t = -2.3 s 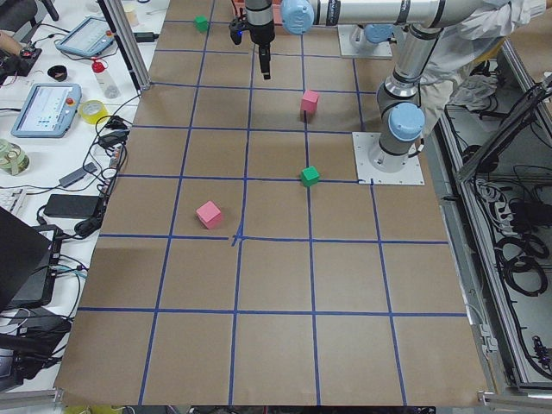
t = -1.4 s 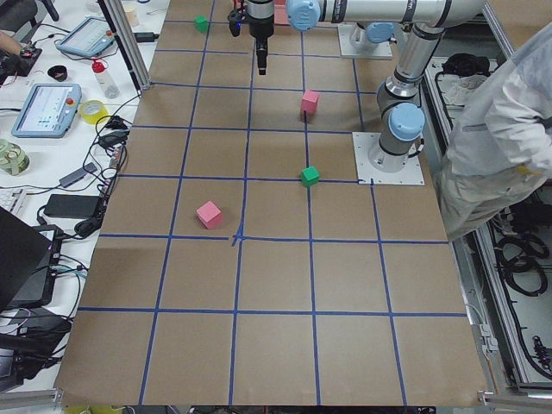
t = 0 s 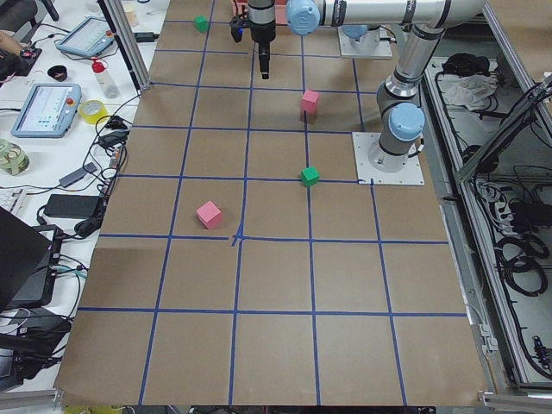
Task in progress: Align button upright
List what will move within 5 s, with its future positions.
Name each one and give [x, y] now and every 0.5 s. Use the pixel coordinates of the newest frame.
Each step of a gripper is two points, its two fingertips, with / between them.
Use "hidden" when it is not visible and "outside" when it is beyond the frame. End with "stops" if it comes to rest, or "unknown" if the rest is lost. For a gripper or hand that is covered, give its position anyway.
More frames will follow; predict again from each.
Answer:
robot's left gripper: [266, 79]/[266, 62] [266, 81]/[266, 64] [265, 81]/[266, 64] [264, 81]/[264, 64] [263, 82]/[265, 64] [263, 81]/[265, 64] [262, 81]/[264, 64] [261, 81]/[262, 64] [260, 83]/[261, 67] [261, 85]/[261, 69] [263, 92]/[263, 78]
robot's right gripper: outside [260, 4]/outside [261, 7]/outside [261, 10]/[262, 0] [262, 13]/[263, 3] [261, 13]/[262, 4] [262, 12]/[262, 8] [262, 9]/[262, 6] outside outside [240, 30]/[241, 27]

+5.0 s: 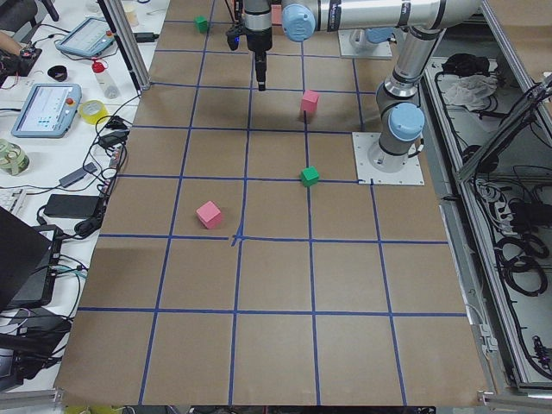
robot's left gripper: [263, 91]/[263, 78] [263, 91]/[263, 78] [263, 90]/[263, 77] [258, 93]/[258, 80] [258, 96]/[258, 83] [259, 93]/[259, 79] [262, 83]/[260, 67] [261, 78]/[259, 60] [258, 81]/[255, 63] [258, 84]/[254, 67] [262, 91]/[258, 76]
robot's right gripper: [241, 26]/[241, 22] [242, 67]/[243, 63] [246, 87]/[246, 82] [249, 92]/[249, 88] [252, 94]/[252, 89] [252, 94]/[252, 86] [251, 71]/[250, 58] [258, 24]/[256, 13] outside outside outside

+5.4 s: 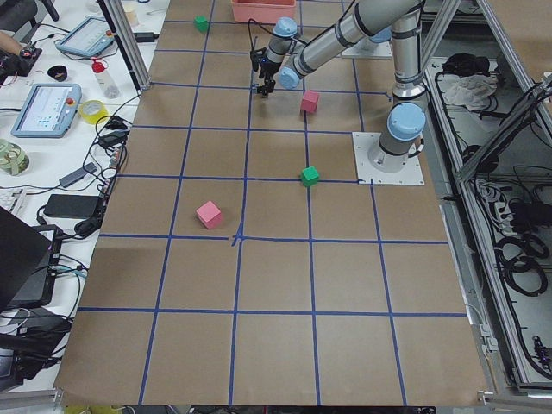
yellow-capped black push button: [261, 90] [261, 87] [260, 84] [260, 81] [260, 76] [261, 70] [262, 68] [264, 74] [266, 80] hidden hidden
robot's left gripper: [265, 95]/[261, 80] [265, 96]/[263, 84] [264, 91]/[263, 85] [267, 80]/[264, 75] [267, 67]/[261, 64] [269, 66]/[262, 64] [266, 68]/[259, 67] [270, 74]/[263, 72] [271, 78]/[264, 77] [272, 80]/[264, 78] [276, 87]/[257, 81]

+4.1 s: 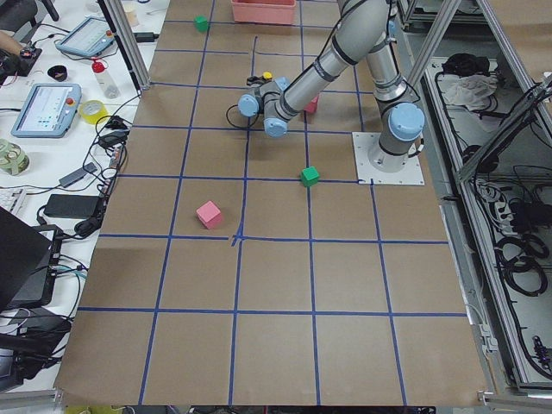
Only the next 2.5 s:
robot's left gripper: [271, 79]/[265, 78] [274, 81]/[262, 78] [274, 90]/[255, 84] [254, 100]/[237, 89] [236, 99]/[230, 80] [239, 83]/[243, 64]

